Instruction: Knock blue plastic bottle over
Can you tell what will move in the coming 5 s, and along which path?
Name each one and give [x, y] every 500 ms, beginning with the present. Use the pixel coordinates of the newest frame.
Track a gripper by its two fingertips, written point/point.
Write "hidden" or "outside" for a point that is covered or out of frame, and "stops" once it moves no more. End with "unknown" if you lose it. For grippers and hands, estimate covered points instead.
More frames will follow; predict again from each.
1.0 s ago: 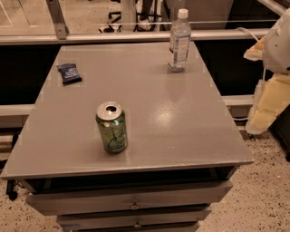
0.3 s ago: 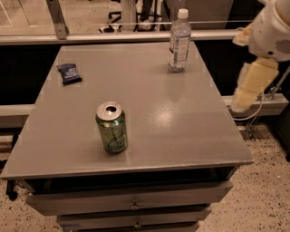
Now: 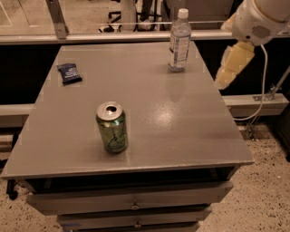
clear plastic bottle with blue label: [179, 42] [179, 42] [179, 42] [179, 42] [179, 42] [179, 42] [179, 42] [179, 41] [177, 41] [184, 44] [193, 41]
robot gripper with yellow fingers: [219, 87]/[222, 28] [200, 71]/[211, 26] [188, 55]/[205, 21] [181, 44]/[201, 16] [175, 41]/[192, 18] [174, 45]/[187, 26] [175, 43]/[183, 31] [176, 41]/[181, 32] [174, 43]/[179, 32] [181, 49]/[180, 35] [193, 49]/[186, 33]

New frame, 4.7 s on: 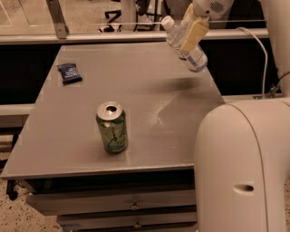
clear plastic bottle with blue label: [186, 45] [197, 39] [201, 53] [199, 72] [194, 80] [191, 89] [189, 99] [186, 102] [185, 105] stops
robot gripper with yellow fingers: [184, 51]/[180, 36] [198, 48]/[189, 31] [202, 62]/[192, 44] [200, 80]/[190, 61] [194, 89]/[185, 70] [188, 99]/[181, 80] [185, 109]/[177, 89] [182, 112]/[173, 91] [184, 118]/[171, 85] [192, 122]/[175, 77] [208, 121]/[188, 70]

